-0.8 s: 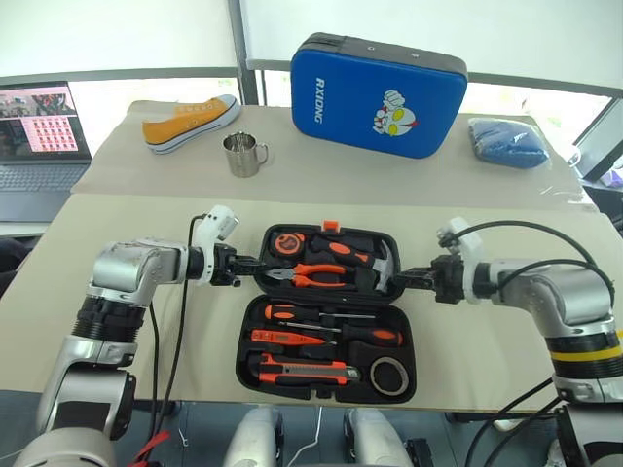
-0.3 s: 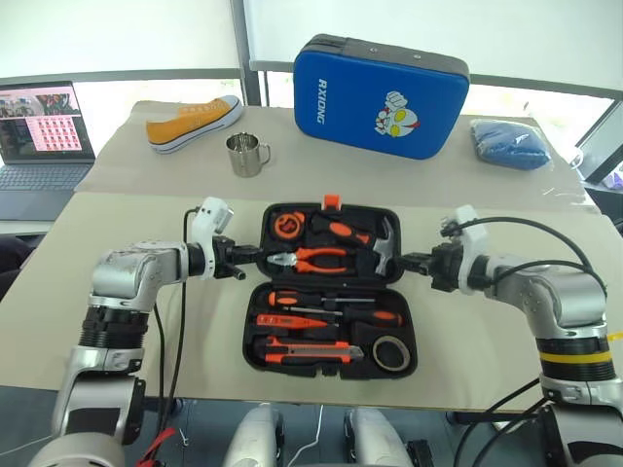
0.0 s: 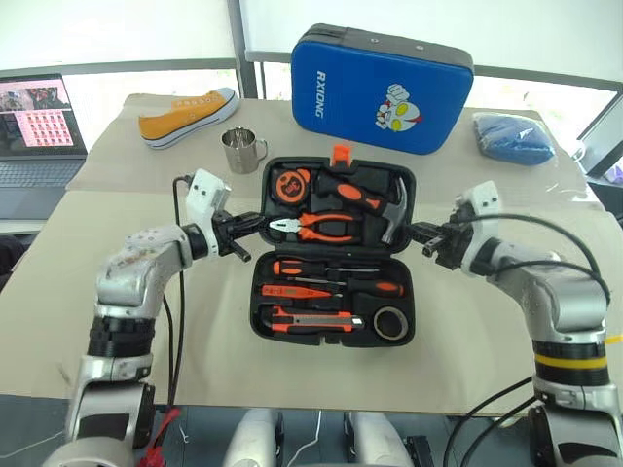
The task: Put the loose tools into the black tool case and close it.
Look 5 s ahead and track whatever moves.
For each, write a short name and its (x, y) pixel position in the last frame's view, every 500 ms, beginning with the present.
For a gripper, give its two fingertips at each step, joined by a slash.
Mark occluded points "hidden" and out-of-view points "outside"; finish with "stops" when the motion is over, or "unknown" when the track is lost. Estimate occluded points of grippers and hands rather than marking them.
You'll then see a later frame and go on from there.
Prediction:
black tool case with orange latch: (336, 252) (332, 265) (300, 306) (307, 310) (315, 308) (323, 304) stops
left gripper: (267, 216)/(269, 223) (258, 230)/(262, 235) (187, 263)/(211, 279) (216, 246)/(224, 257) (246, 244)/(249, 251) (277, 244)/(277, 249) (309, 268)/(307, 272) (320, 287)/(316, 292) (325, 295)/(321, 300) (327, 294)/(323, 299) (331, 293)/(327, 298)
right gripper: (408, 226)/(406, 232) (405, 244)/(401, 249) (430, 303)/(414, 326) (399, 358)/(395, 365) (391, 352)/(390, 356) (389, 332)/(389, 336) (377, 335)/(377, 339) (362, 336)/(362, 341) (364, 334)/(364, 338) (370, 327)/(370, 331) (358, 327)/(358, 331)

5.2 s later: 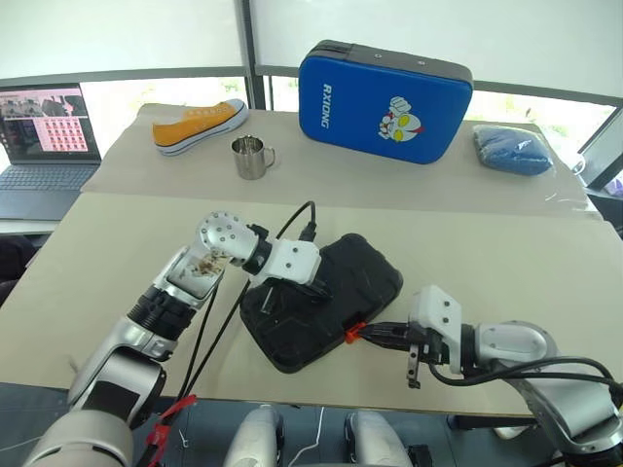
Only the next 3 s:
right gripper: (358, 330)/(358, 334) (374, 347)/(374, 351) (355, 332)/(356, 336) (354, 334)/(355, 338) (375, 343)/(375, 347) (349, 339)/(349, 343) (343, 316)/(344, 320)

